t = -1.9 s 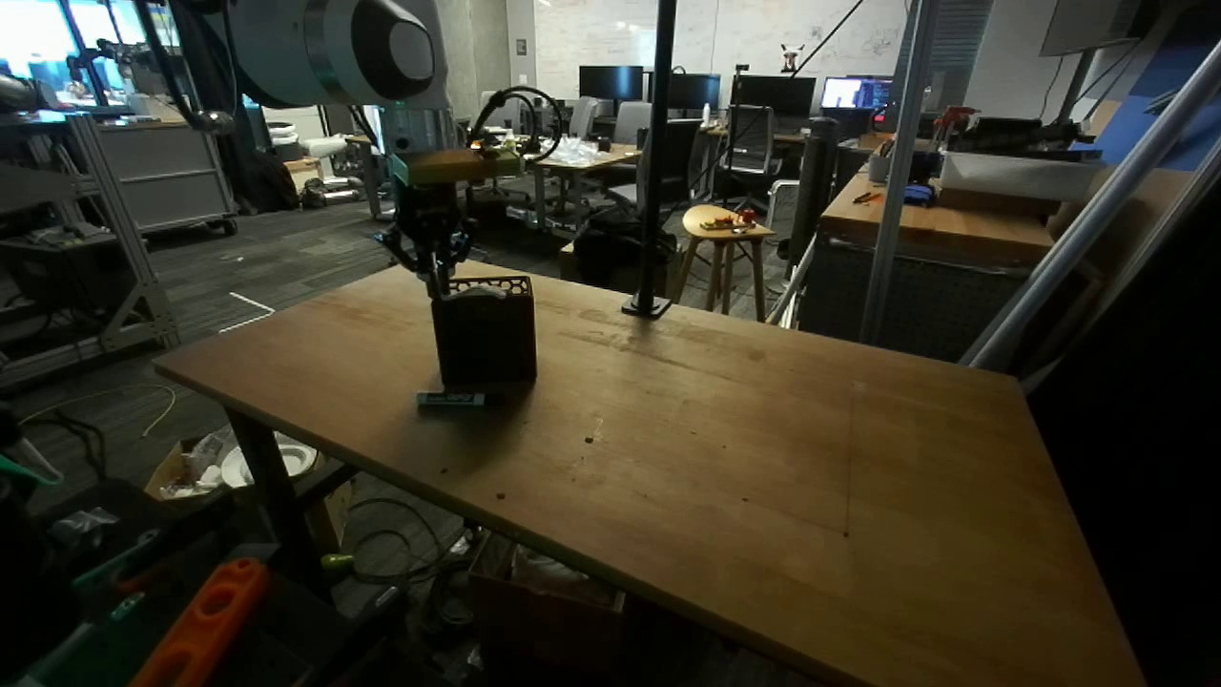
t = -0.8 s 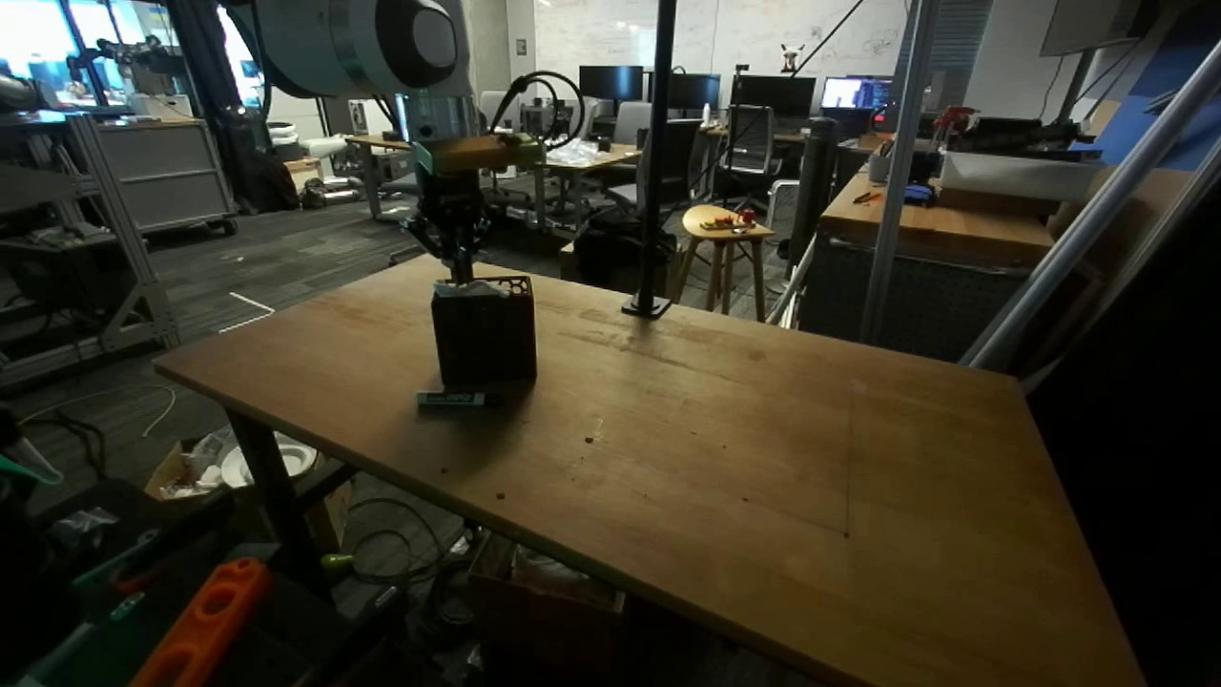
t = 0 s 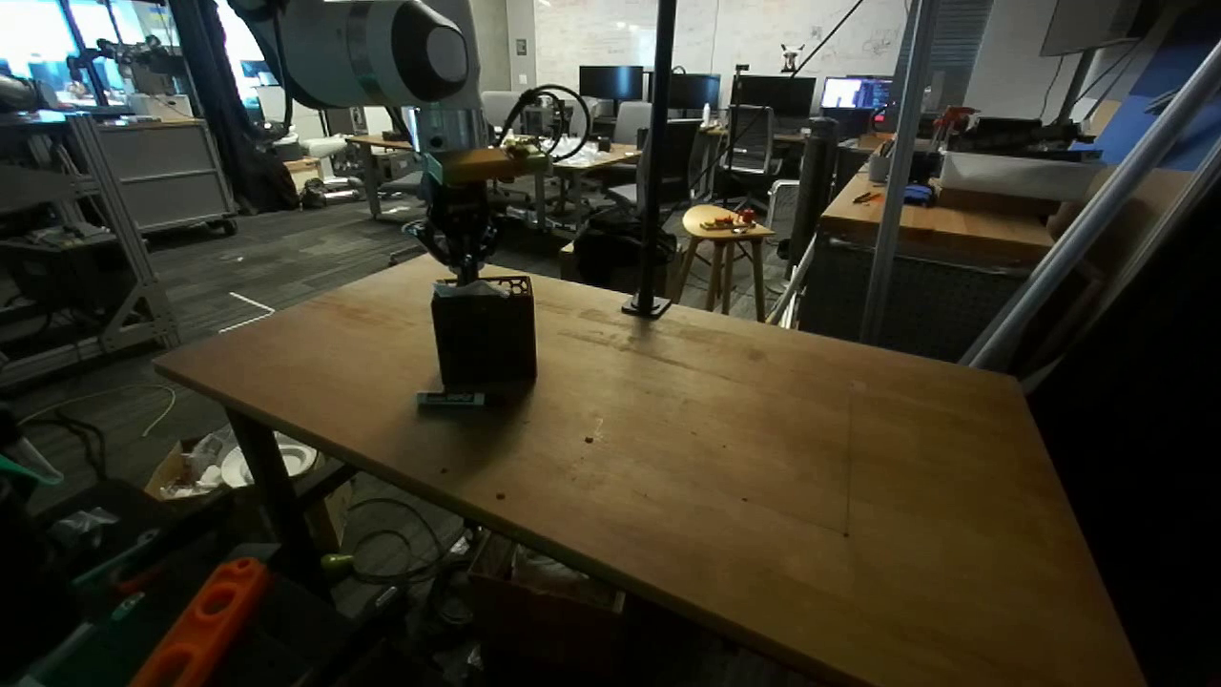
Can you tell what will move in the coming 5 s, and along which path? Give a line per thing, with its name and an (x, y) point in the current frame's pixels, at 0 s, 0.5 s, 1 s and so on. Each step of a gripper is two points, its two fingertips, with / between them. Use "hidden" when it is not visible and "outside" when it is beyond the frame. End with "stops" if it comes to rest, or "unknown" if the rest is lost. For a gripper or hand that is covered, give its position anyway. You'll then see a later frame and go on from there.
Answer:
gripper: (474, 289)/(466, 291) (472, 302)/(465, 304) (469, 314)/(461, 316) (459, 320)/(451, 322) (460, 321)/(451, 323) (471, 302)/(462, 303) (465, 275)/(455, 276) (441, 278)/(425, 280) (434, 282)/(418, 284) (435, 286)/(414, 288) (436, 296)/(416, 298)

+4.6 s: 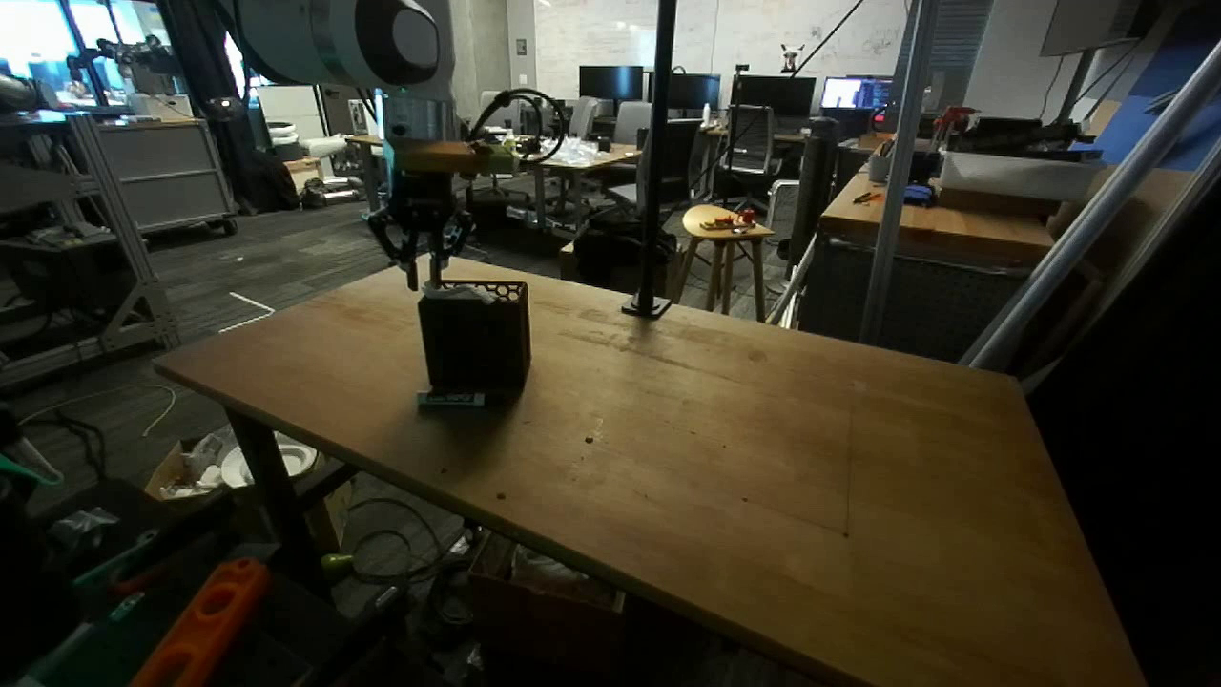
gripper: (436, 288)/(415, 290) (437, 296)/(416, 298) (436, 296)/(417, 298) (433, 296)/(425, 297) (439, 295)/(431, 295) (462, 296)/(455, 297) (475, 311)/(469, 312) (475, 329)/(467, 329) (457, 341)/(449, 341) (456, 341)/(448, 341) (463, 326)/(450, 325)

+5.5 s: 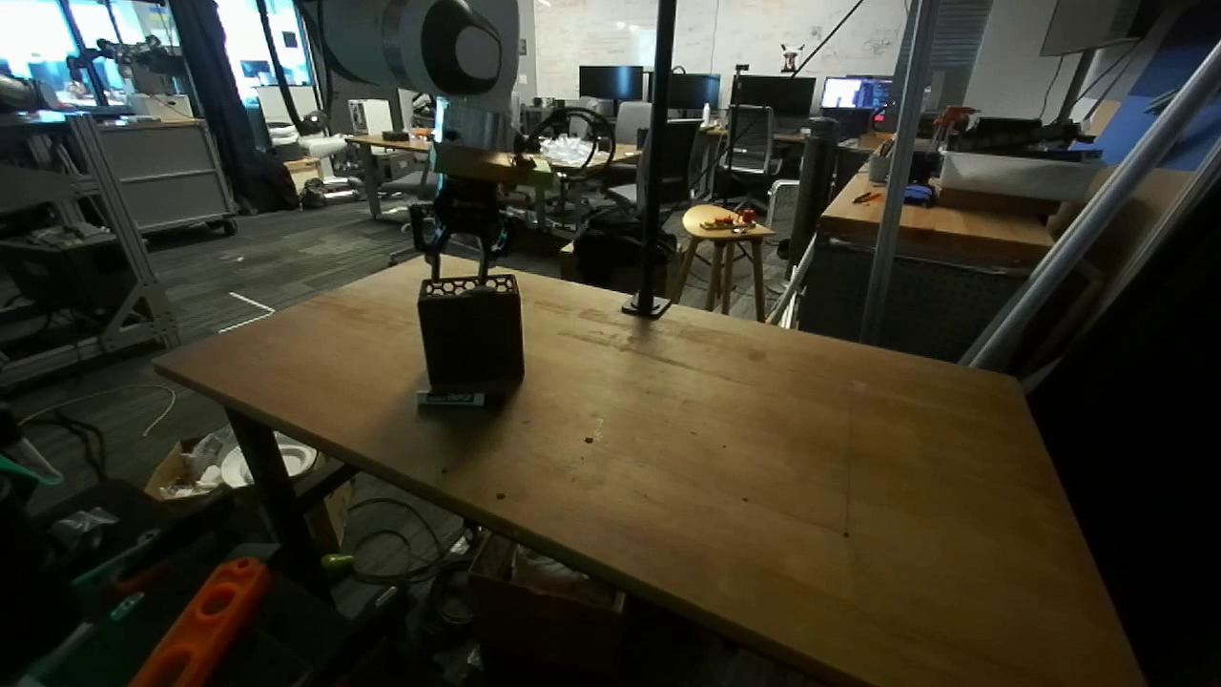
gripper: (480, 286)/(438, 284) (515, 228)/(448, 227) (501, 208)/(441, 207) (470, 222)/(432, 222) (475, 249)/(461, 248) (486, 283)/(475, 283) (493, 296)/(483, 295) (494, 307)/(484, 306) (481, 321)/(471, 320) (467, 325)/(458, 323) (466, 324)/(456, 322)

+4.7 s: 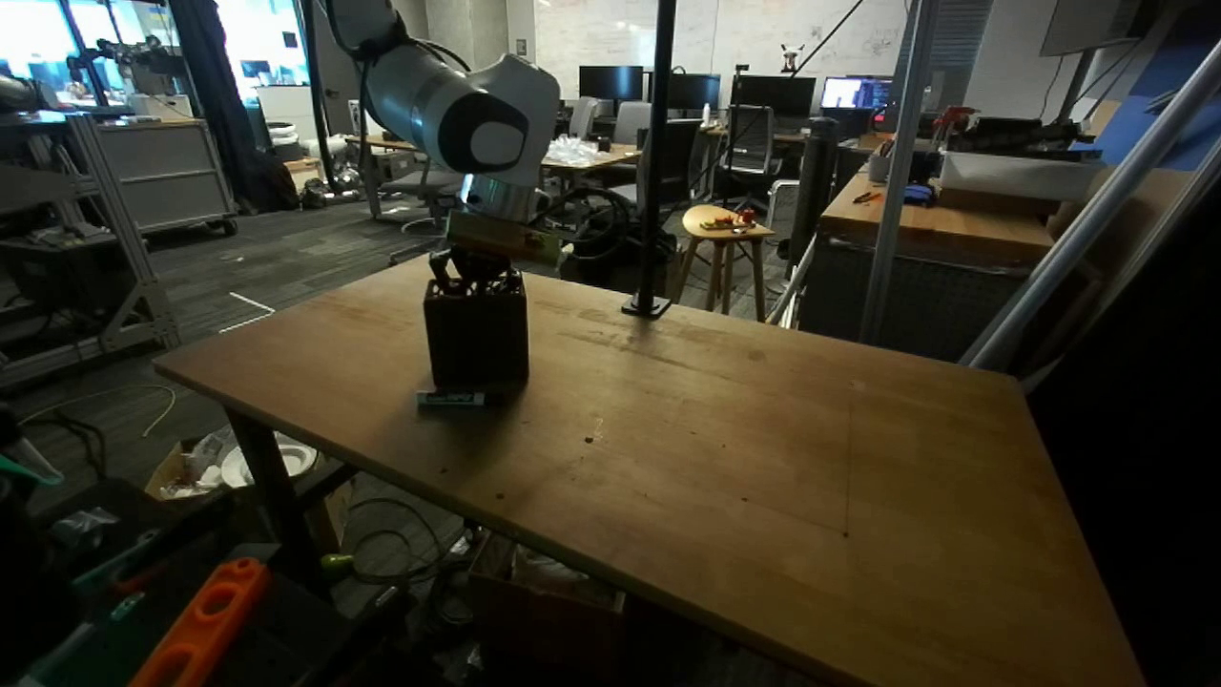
gripper: (467, 324)/(458, 322) (461, 322)/(452, 321) (446, 280)/(433, 279) (453, 206)/(438, 206) (432, 176)/(410, 175) (399, 187)/(386, 187) (428, 213)/(416, 213) (461, 248)/(450, 248) (454, 295)/(443, 295) (455, 326)/(446, 326) (454, 338)/(445, 337)

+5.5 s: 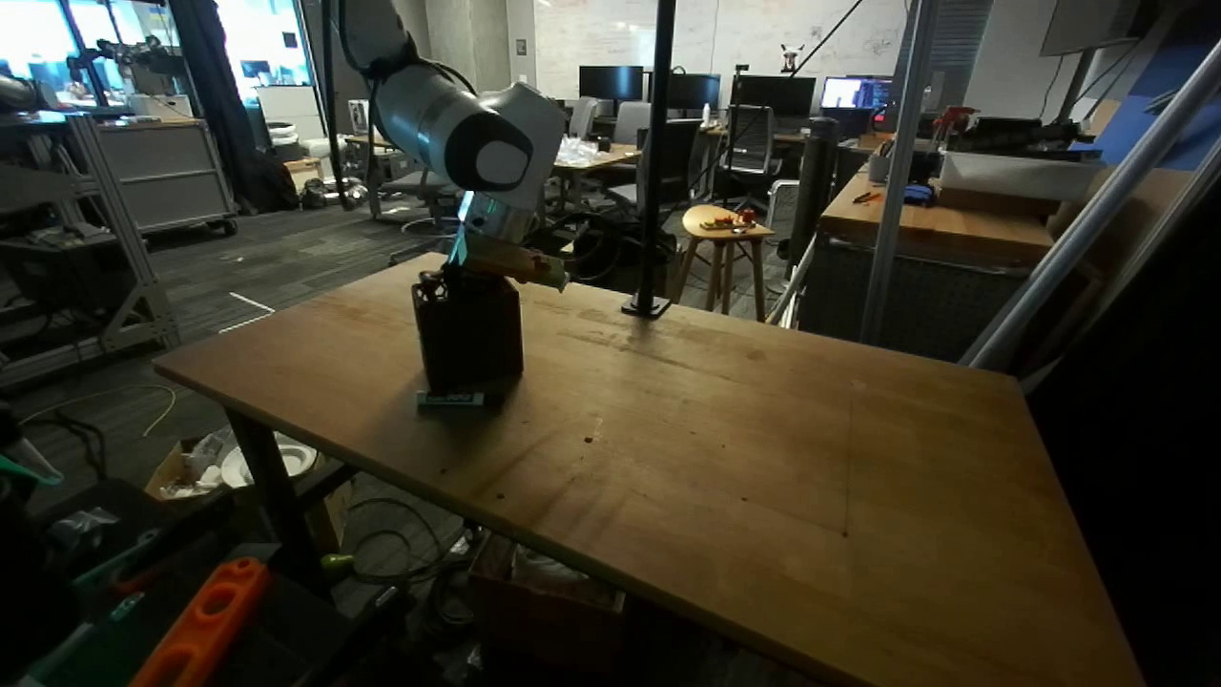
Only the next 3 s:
gripper: (451, 344)/(442, 343) (445, 349)/(436, 347) (444, 344)/(434, 342) (438, 307)/(429, 306) (451, 220)/(442, 219) (476, 127)/(464, 127) (480, 115)/(447, 115)

